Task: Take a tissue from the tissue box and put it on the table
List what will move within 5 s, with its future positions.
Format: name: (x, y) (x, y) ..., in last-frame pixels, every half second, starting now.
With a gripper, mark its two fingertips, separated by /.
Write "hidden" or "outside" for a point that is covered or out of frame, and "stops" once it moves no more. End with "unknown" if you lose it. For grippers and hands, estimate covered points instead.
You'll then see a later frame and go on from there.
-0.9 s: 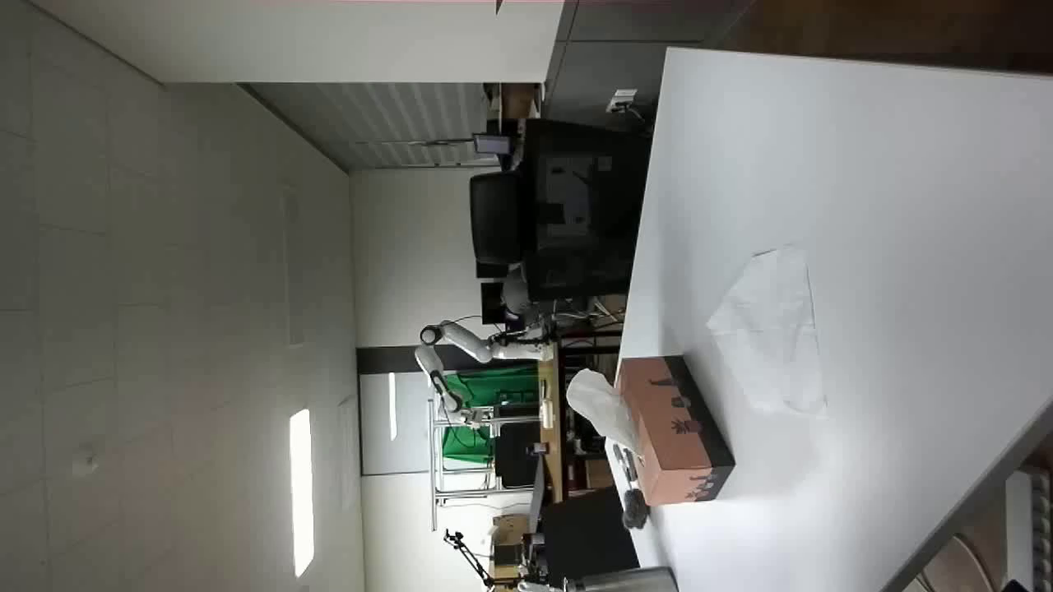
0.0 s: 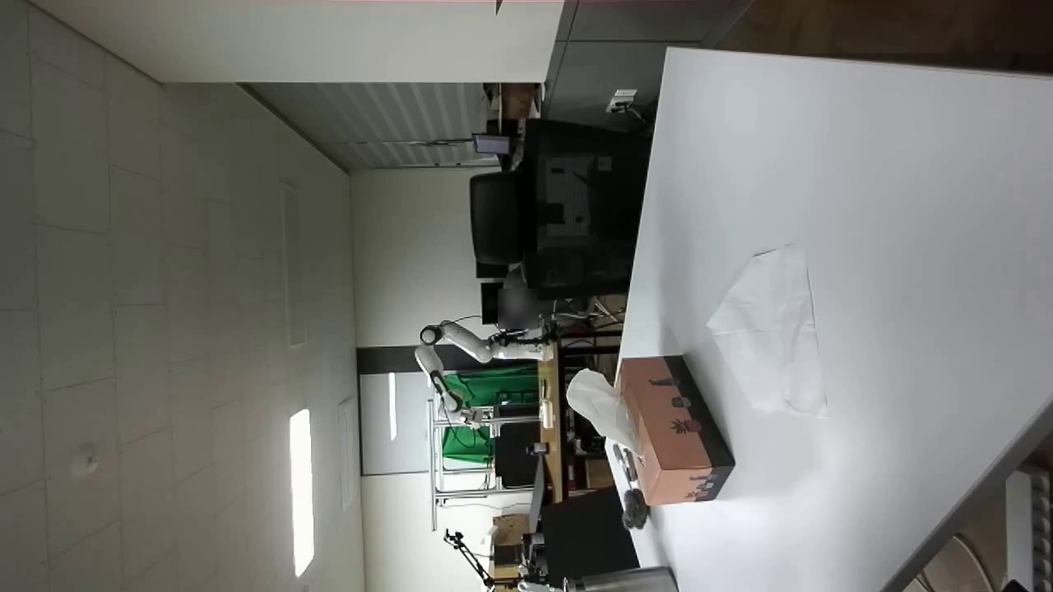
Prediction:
white tissue: (605, 409) (605, 409) (605, 409) (605, 409) (605, 409) (605, 409) (605, 409) (586, 380) (567, 351) (552, 328) (592, 381)
robot gripper: outside outside (497, 523)/(490, 482) (545, 452)/(541, 411) (564, 435)/(559, 407) (580, 422)/(574, 408) (597, 409)/(589, 409) (568, 382)/(560, 382) (538, 355)/(532, 355) (512, 332)/(508, 332) (548, 378)/(543, 377)

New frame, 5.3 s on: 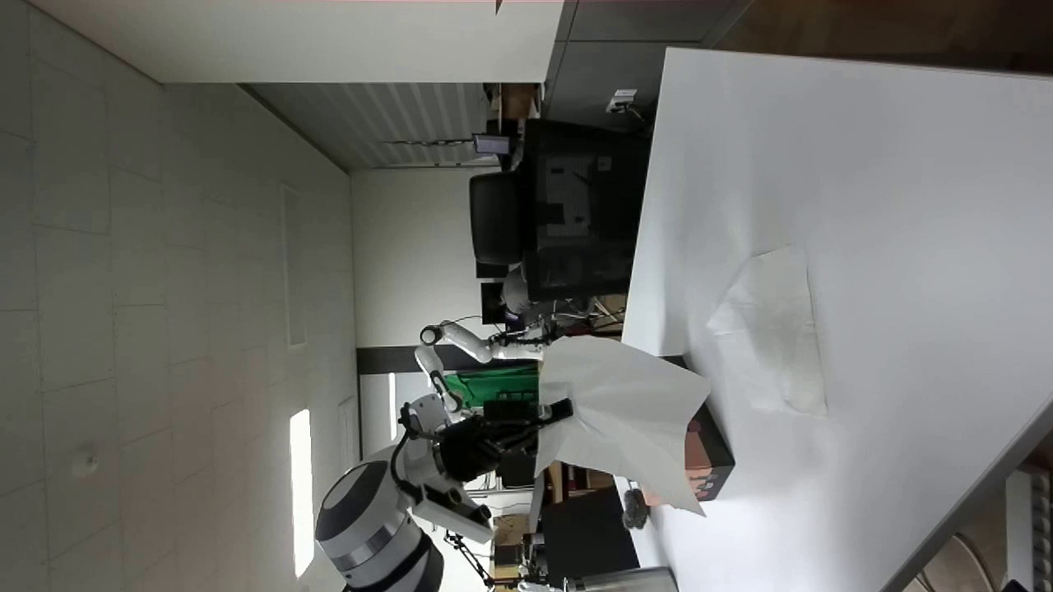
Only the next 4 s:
white tissue: (619, 416) (629, 422) (631, 408) (643, 353) (677, 314) (718, 315) (749, 315) (773, 312) (826, 307)
robot gripper: (571, 408)/(566, 406) (580, 412)/(575, 411) (581, 401)/(576, 399) (595, 354)/(590, 352) (639, 315)/(634, 314) (695, 301)/(689, 300) (723, 292)/(716, 284) (654, 299)/(646, 282) (584, 314)/(569, 304)

